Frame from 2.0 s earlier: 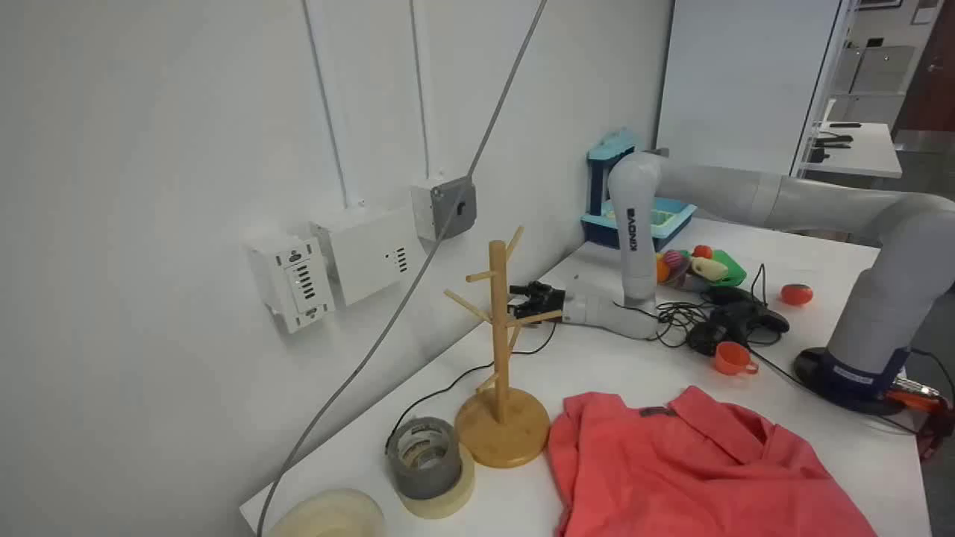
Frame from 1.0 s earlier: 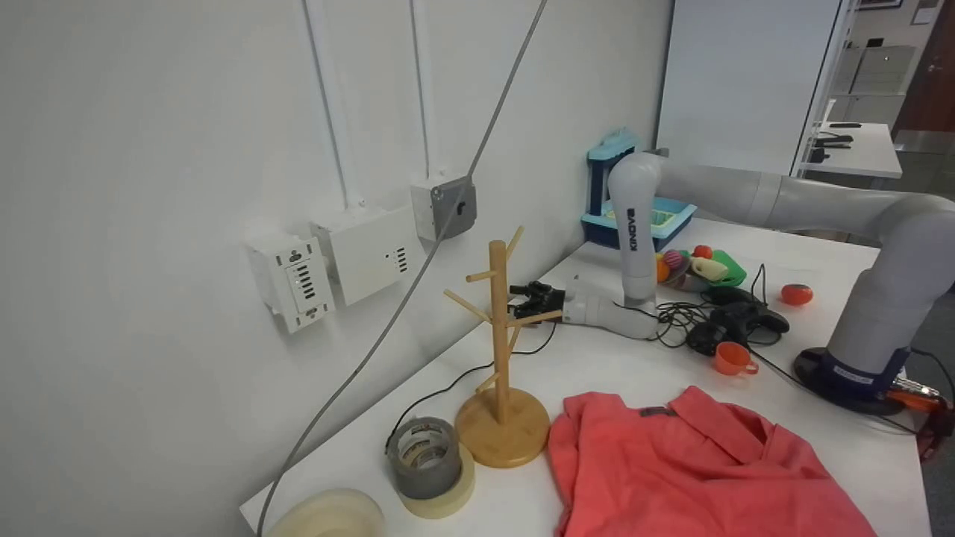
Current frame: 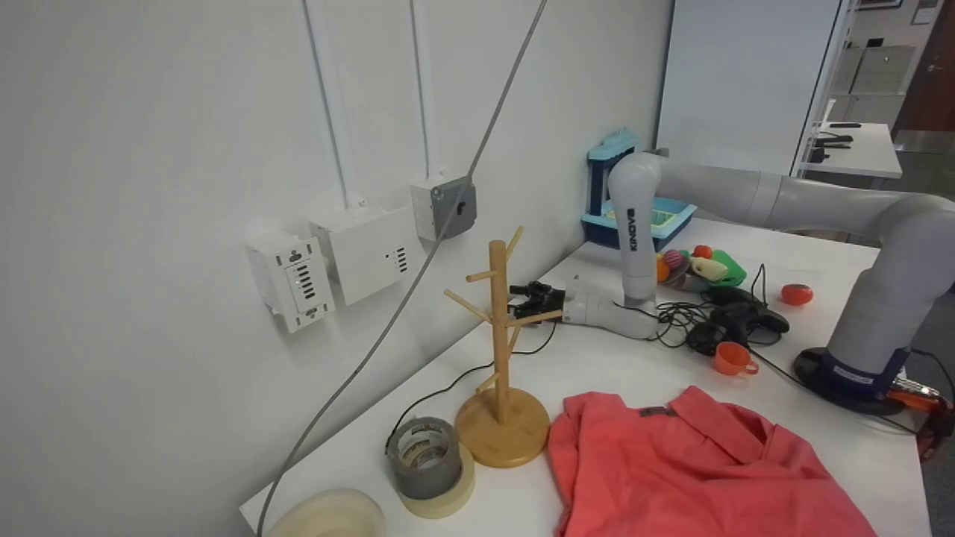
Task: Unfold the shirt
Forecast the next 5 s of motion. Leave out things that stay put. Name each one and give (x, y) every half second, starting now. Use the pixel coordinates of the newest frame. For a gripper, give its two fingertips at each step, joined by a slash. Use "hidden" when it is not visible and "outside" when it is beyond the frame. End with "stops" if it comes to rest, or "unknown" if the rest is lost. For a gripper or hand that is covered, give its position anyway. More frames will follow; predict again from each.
gripper: outside outside outside outside outside/(917, 233) (953, 252)/(906, 266) (885, 325)/(829, 339) (877, 329)/(822, 343) (876, 349)/(818, 362) (863, 362)/(804, 372) (847, 373)/(788, 384)

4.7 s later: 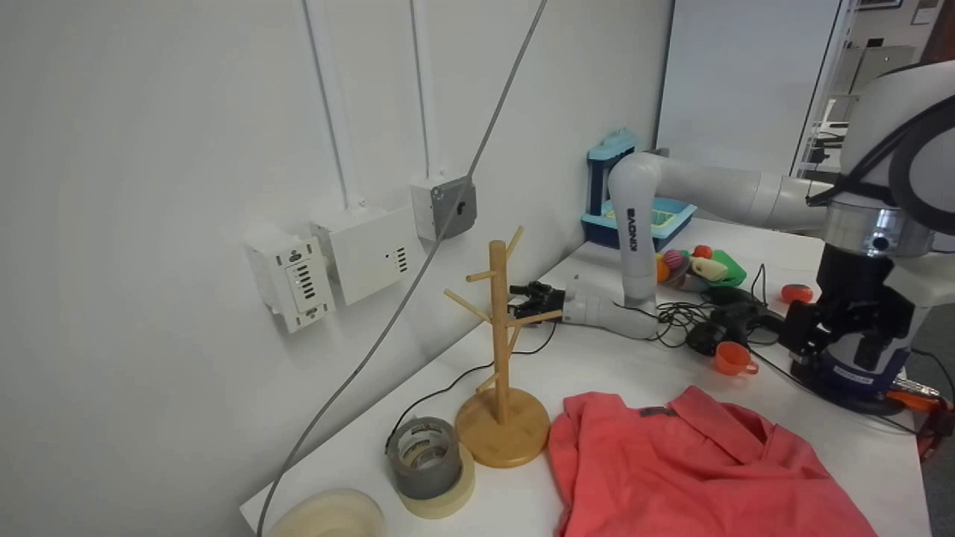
gripper: (863, 366)/(804, 377) (829, 380)/(772, 391) (801, 397)/(747, 406) (810, 411)/(754, 419) (816, 425)/(757, 431) (808, 430)/(760, 435) (787, 431)/(774, 432) (776, 431)/(773, 431) (787, 429)/(755, 433) (820, 422)/(760, 431) (840, 437)/(785, 450)

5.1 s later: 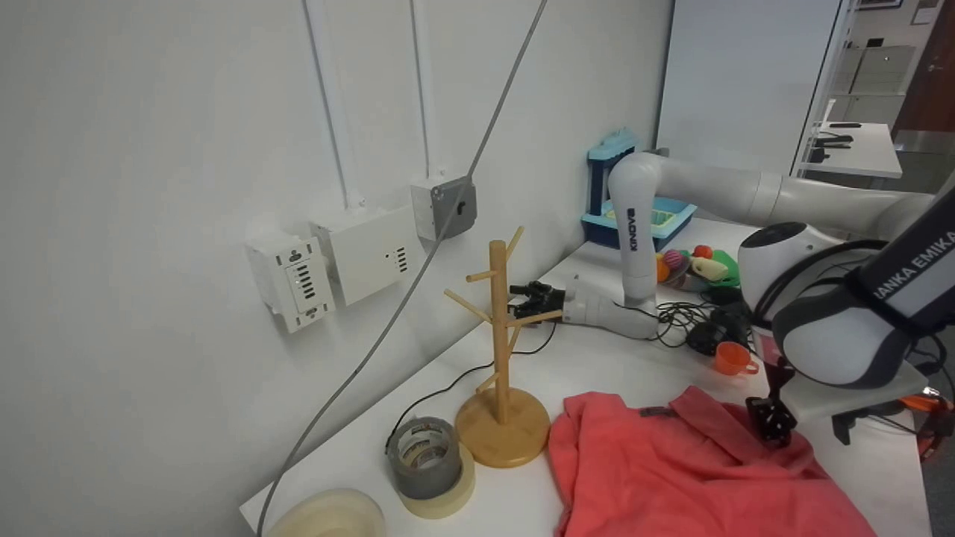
gripper: (842, 439)/(788, 452) (841, 433)/(795, 446) (822, 434)/(814, 436) (821, 439)/(818, 440) (852, 499)/(849, 501) outside outside outside outside outside outside

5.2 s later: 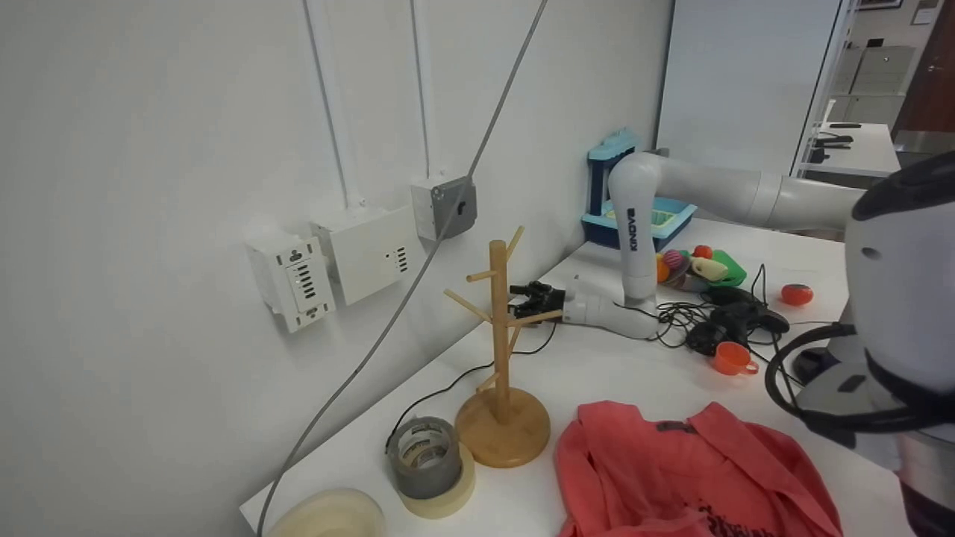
gripper: outside outside outside (770, 507)/outside (730, 486)/outside (725, 495)/outside (706, 505)/outside (705, 531)/outside outside outside outside

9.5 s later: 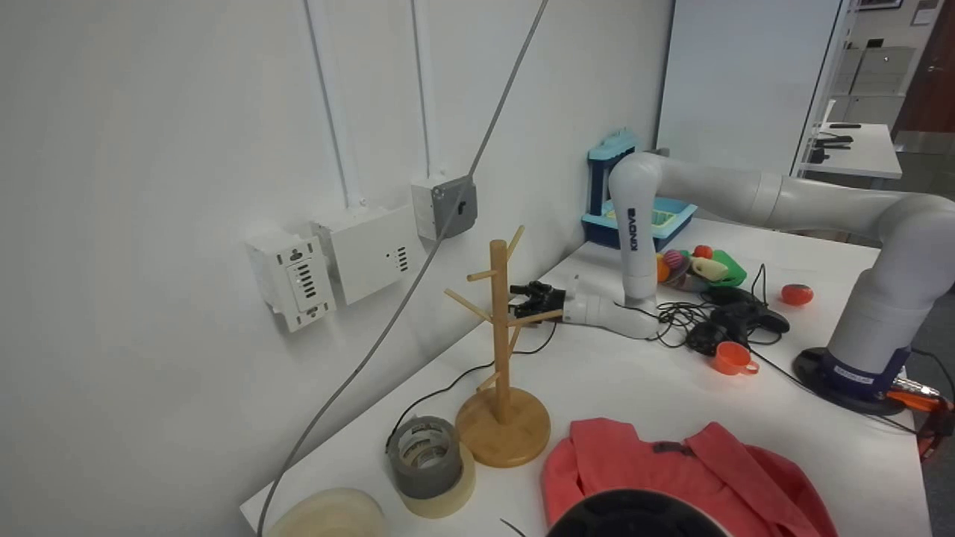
red shirt: (686, 506) (686, 506) (686, 506) (686, 506) (686, 504) (684, 499) (682, 494) (676, 487) (667, 480) stops
gripper: outside outside outside (601, 536)/outside outside (637, 532)/outside (630, 478)/outside (624, 438)/(612, 491) (620, 434)/(605, 485) (621, 444)/(605, 498) (638, 420)/(612, 467)

